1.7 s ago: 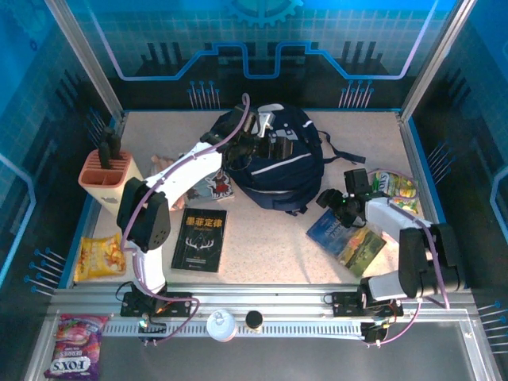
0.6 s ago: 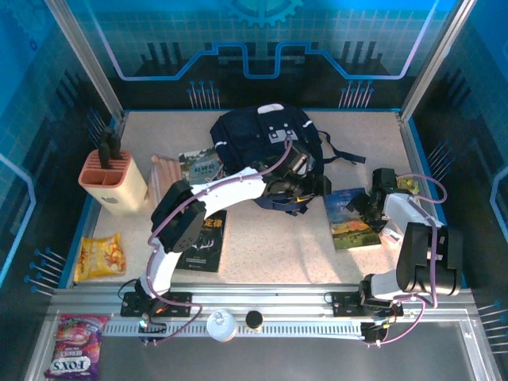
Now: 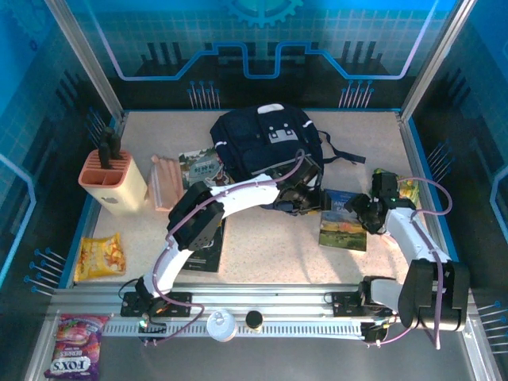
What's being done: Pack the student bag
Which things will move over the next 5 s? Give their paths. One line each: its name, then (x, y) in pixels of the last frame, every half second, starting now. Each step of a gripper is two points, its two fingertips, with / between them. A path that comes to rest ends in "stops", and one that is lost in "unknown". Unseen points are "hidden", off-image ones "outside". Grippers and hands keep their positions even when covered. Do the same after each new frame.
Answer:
Animal Farm book with landscape cover: (344, 220) (344, 220) (344, 219) (345, 218) (348, 215) (347, 211) (316, 176) (277, 146) (267, 141) (273, 140) (278, 139)
robot's left gripper: (318, 212)/(328, 210) (318, 216)/(328, 215) (320, 217)/(331, 216) (323, 216)/(329, 215) (330, 213)/(335, 212) (336, 209)/(338, 209) (309, 175)/(311, 174) (257, 150)/(258, 148) (254, 138)/(255, 137) (254, 138)/(255, 137) (249, 148)/(255, 139)
robot's right gripper: (350, 208)/(364, 222) (348, 210)/(360, 221) (347, 210)/(360, 222) (349, 210)/(361, 222) (351, 211)/(361, 222) (351, 207)/(361, 219) (343, 179)/(352, 194) (310, 158)/(314, 177) (281, 152)/(282, 171) (277, 147)/(276, 159) (283, 152)/(283, 154)

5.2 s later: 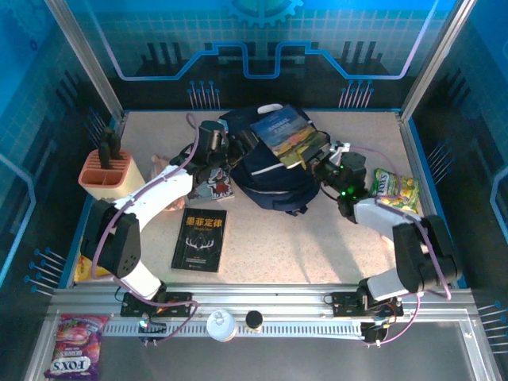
Animal Farm book with landscape cover: (289, 137) (343, 151) (352, 163) (356, 165) (357, 171) (337, 171) (317, 171) (302, 168) (296, 163) stops
navy blue backpack: (271, 156) (271, 156) (271, 156) (271, 156) (271, 155) (277, 160) (284, 166) (290, 169) (293, 170) stops
robot's left gripper: (242, 153)/(255, 141) (256, 157)/(280, 156) (279, 167)/(299, 181) (279, 170)/(288, 179) (286, 171)/(286, 171) (290, 145)/(290, 146) (297, 145)/(297, 145) (303, 143)/(303, 143) (305, 142)/(306, 142) (303, 140)/(303, 140) (304, 144)/(304, 145)
robot's right gripper: (299, 151)/(299, 152) (348, 164)/(349, 166) (355, 174)/(356, 176) (359, 177)/(360, 179) (361, 182)/(362, 184) (357, 190)/(358, 192) (326, 189)/(327, 191) (311, 177)/(312, 179) (295, 164)/(297, 168) (296, 164)/(301, 178) (337, 175)/(346, 191)

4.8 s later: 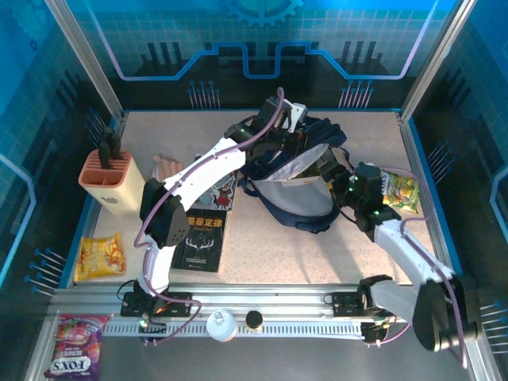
black book with antler design: (199, 240) (199, 240) (199, 240) (199, 240) (199, 240) (199, 240) (199, 240) (219, 234) (234, 230) stops
navy blue backpack: (294, 171) (294, 171) (294, 171) (299, 169) (305, 167) stops
robot's left gripper: (303, 140)/(303, 140) (292, 161)/(307, 165) (242, 172)/(264, 167) (255, 165)/(276, 159) (255, 157)/(278, 153) (208, 158)/(233, 150) (198, 158)/(222, 149) (197, 159)/(221, 150) (198, 179)/(221, 169) (202, 229)/(215, 220) (210, 230)/(220, 222)
robot's right gripper: (321, 168)/(327, 183) (352, 172)/(369, 188) (333, 170)/(352, 184) (328, 170)/(347, 184) (308, 170)/(329, 179) (240, 200)/(265, 195) (214, 232)/(235, 218) (227, 230)/(247, 217) (247, 216)/(267, 209) (251, 217)/(261, 215) (251, 216)/(259, 215)

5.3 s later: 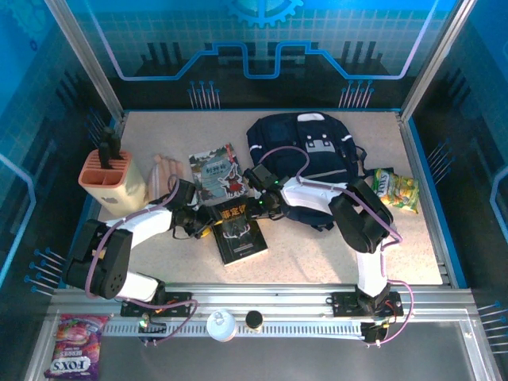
black book with antler design: (236, 229) (239, 227) (242, 225) (243, 213) (241, 177) (240, 134) (240, 129) (240, 129) (247, 133) (274, 137) (336, 147)
robot's left gripper: (211, 230)/(221, 222) (218, 223)/(223, 219) (225, 220)/(230, 215) (228, 211)/(230, 208) (222, 164)/(224, 162) (224, 136)/(225, 133) (227, 132)/(228, 129) (228, 132)/(228, 128) (230, 135)/(231, 132) (229, 145)/(237, 133) (270, 155)/(293, 158)
robot's right gripper: (251, 217)/(259, 216) (253, 215)/(259, 214) (254, 214)/(259, 214) (253, 208)/(267, 208) (281, 171)/(295, 182) (286, 153)/(291, 172) (268, 139)/(269, 160) (266, 135)/(266, 152) (265, 136)/(266, 142) (285, 142)/(285, 145) (346, 151)/(348, 153)

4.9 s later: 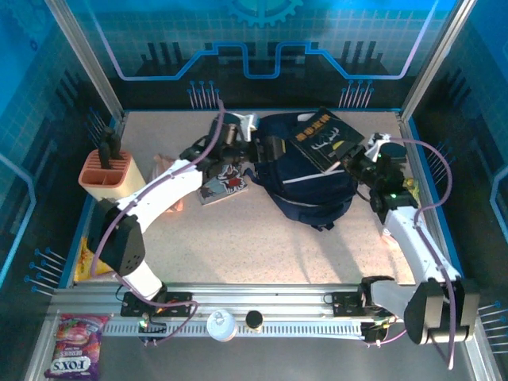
black book with antler design: (326, 141) (375, 171) (380, 178) (385, 185) (391, 189) (381, 189) (345, 181) (326, 171) (315, 166) stops
robot's left gripper: (260, 149)/(282, 147) (297, 172)/(317, 188) (314, 184)/(321, 197) (311, 184)/(318, 197) (315, 187)/(315, 188) (318, 159)/(318, 159) (321, 150)/(322, 150) (322, 149)/(323, 149) (319, 145)/(320, 145) stops
robot's right gripper: (335, 146)/(337, 149) (378, 174)/(380, 177) (382, 189)/(385, 192) (388, 191)/(391, 194) (393, 193)/(396, 196) (390, 197)/(393, 200) (355, 186)/(355, 189) (335, 177)/(336, 180) (317, 169)/(319, 175) (316, 178)/(320, 189) (312, 176)/(314, 181)

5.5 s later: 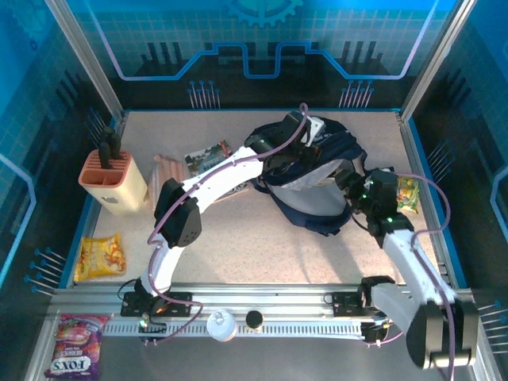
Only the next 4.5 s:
grey-green illustrated book: (216, 172) (216, 172) (216, 172) (216, 174) (216, 178) (218, 193) (218, 205) stops
robot's left gripper: (315, 152)/(315, 153) (308, 168)/(313, 170) (249, 163)/(272, 162) (221, 176)/(245, 168) (223, 184)/(246, 177) (221, 214)/(244, 206) (208, 201)/(230, 189) (192, 208)/(208, 199) (193, 215)/(206, 209) (196, 216)/(205, 212)
robot's right gripper: (338, 176)/(345, 189) (361, 173)/(376, 190) (335, 166)/(360, 180) (318, 164)/(343, 176) (315, 163)/(340, 175) (304, 164)/(329, 174) (258, 171)/(279, 172) (237, 200)/(247, 199) (241, 205)/(247, 204) (242, 207)/(247, 206)

